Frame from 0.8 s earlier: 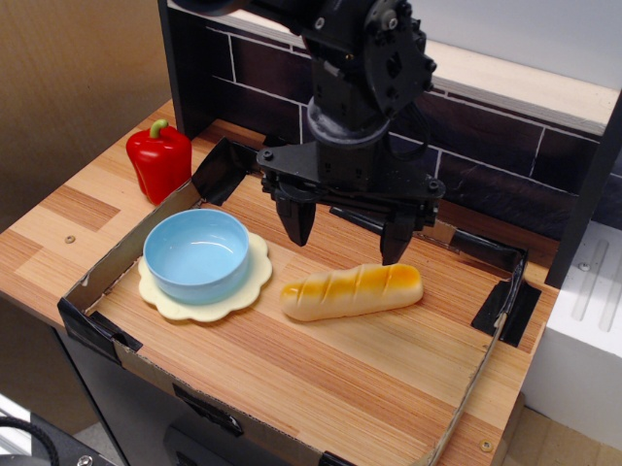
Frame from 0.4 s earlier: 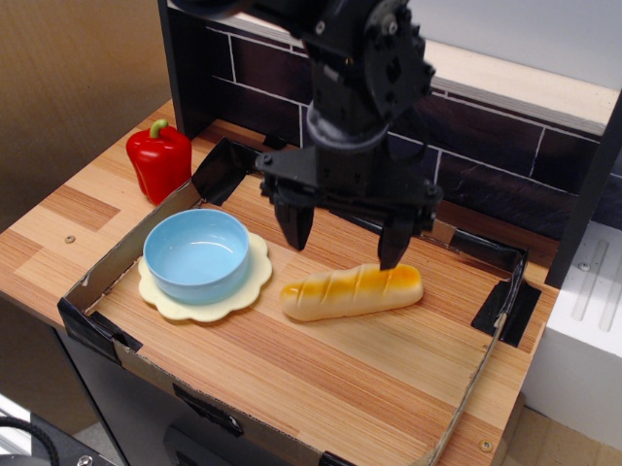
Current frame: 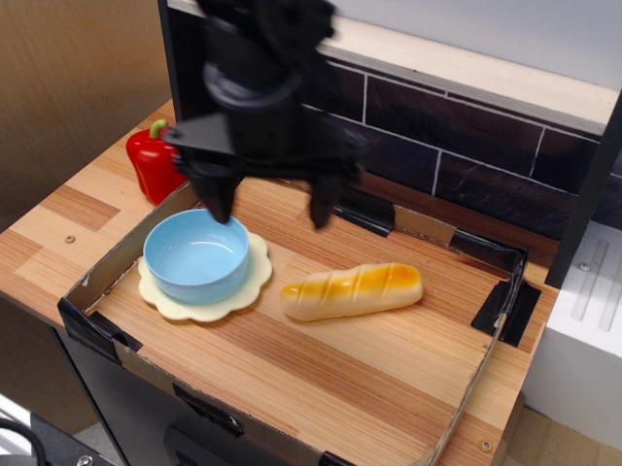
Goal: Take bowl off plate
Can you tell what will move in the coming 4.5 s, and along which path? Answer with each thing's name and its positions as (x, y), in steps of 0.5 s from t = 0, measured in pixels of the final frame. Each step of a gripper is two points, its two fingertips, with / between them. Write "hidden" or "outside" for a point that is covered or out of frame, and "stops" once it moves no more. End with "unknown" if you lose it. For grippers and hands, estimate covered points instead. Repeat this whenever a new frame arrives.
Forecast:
light blue bowl: (197, 255) (197, 255) (197, 255) (197, 255) (197, 255) (206, 244) (237, 207) (272, 202) (308, 218) (321, 225)
black robot gripper: (223, 222)/(320, 228) (123, 230)/(218, 226) (67, 247)/(155, 237) (94, 261)/(172, 251) (126, 276)/(171, 270) (151, 272)/(170, 265) (181, 234)/(199, 226) (217, 227)/(235, 219) (256, 241)/(275, 233) (265, 247)/(294, 240)

